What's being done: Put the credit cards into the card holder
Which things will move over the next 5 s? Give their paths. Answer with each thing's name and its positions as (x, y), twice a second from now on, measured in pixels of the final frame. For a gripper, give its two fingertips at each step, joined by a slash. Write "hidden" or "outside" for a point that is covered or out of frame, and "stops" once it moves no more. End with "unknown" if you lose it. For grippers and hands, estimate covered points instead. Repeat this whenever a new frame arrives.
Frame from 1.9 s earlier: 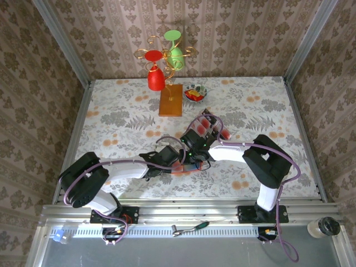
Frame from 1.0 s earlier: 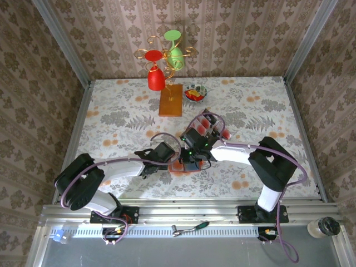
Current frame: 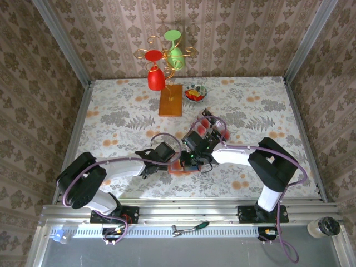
robot's left gripper: (155, 159)/(162, 160) (155, 159)/(162, 159) (162, 156)/(169, 157) (165, 154)/(172, 154) (165, 153)/(172, 154) (171, 152)/(179, 152) (173, 153)/(180, 154) (172, 158)/(179, 159) (175, 159)/(182, 160) stops
robot's right gripper: (182, 162)/(182, 162) (179, 163)/(180, 163) (181, 159)/(181, 159) (191, 151)/(199, 151) (201, 156)/(201, 156) (202, 160)/(205, 160) (197, 152)/(198, 152) (194, 158)/(195, 158) (191, 157)/(191, 157) (190, 157)/(190, 157) (189, 156)/(194, 156)

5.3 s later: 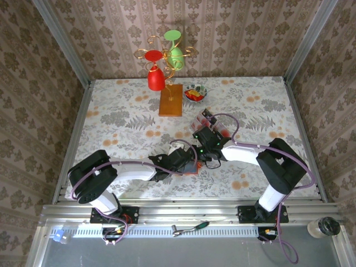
robot's left gripper: (175, 160)/(181, 162) (175, 160)/(181, 162) (166, 152)/(174, 153) (154, 151)/(162, 152) (152, 154)/(160, 155) (154, 156)/(162, 157) (155, 157)/(163, 158) (158, 159)/(166, 159) (159, 158)/(167, 159) stops
robot's right gripper: (188, 157)/(192, 157) (185, 157)/(189, 157) (178, 154)/(185, 156) (167, 156)/(176, 157) (167, 158)/(176, 159) (173, 158)/(181, 159) (179, 159)/(184, 160) stops

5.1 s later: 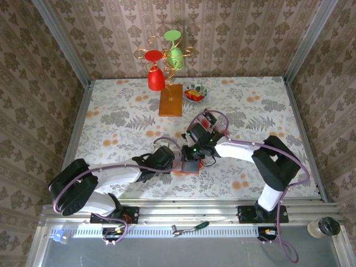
black credit card: hidden (212, 141) (212, 141) (210, 140) (207, 136) (191, 147) (185, 154) (185, 156) (185, 157) (186, 158) (189, 161)
robot's right gripper: (181, 158)/(183, 158) (202, 138)/(208, 137) (211, 139)/(216, 137) (212, 140)/(214, 139) (209, 134)/(209, 134) (193, 146)/(193, 146) (185, 154)/(185, 154) (185, 156)/(185, 156) (184, 156)/(185, 156) (186, 156)/(186, 156) (193, 159)/(193, 159)

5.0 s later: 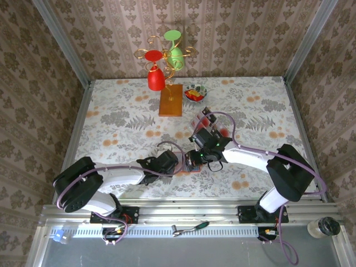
black credit card: (189, 161) (188, 155) (187, 155) (187, 155) (188, 154) (188, 152) (188, 151) (188, 151) (188, 152) (188, 154) (188, 155)
robot's right gripper: (193, 159)/(193, 159) (191, 154)/(191, 154) (185, 157)/(186, 157) (185, 157)/(185, 157) (186, 154)/(187, 154) (190, 153)/(190, 153) (188, 150)/(188, 150) (188, 151)/(188, 151) (188, 152)/(189, 152) (188, 154)/(188, 154) (188, 156)/(188, 156)

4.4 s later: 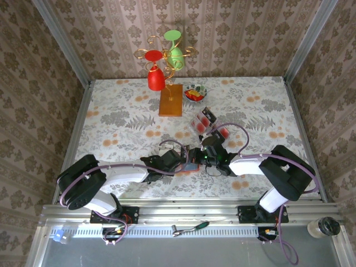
black credit card: (188, 154) (188, 155) (187, 157) (186, 158) (186, 159) (185, 159) (185, 160) (184, 160) (182, 160) (181, 160) (179, 160)
robot's right gripper: (188, 154)/(189, 154) (187, 155)/(188, 155) (188, 158)/(189, 158) (188, 159)/(188, 159) (187, 159)/(187, 159) (188, 160)/(188, 160) (188, 162)/(188, 162) (187, 162)/(188, 162) (186, 162)/(187, 162) (182, 162)/(187, 163) (185, 159)/(187, 160)

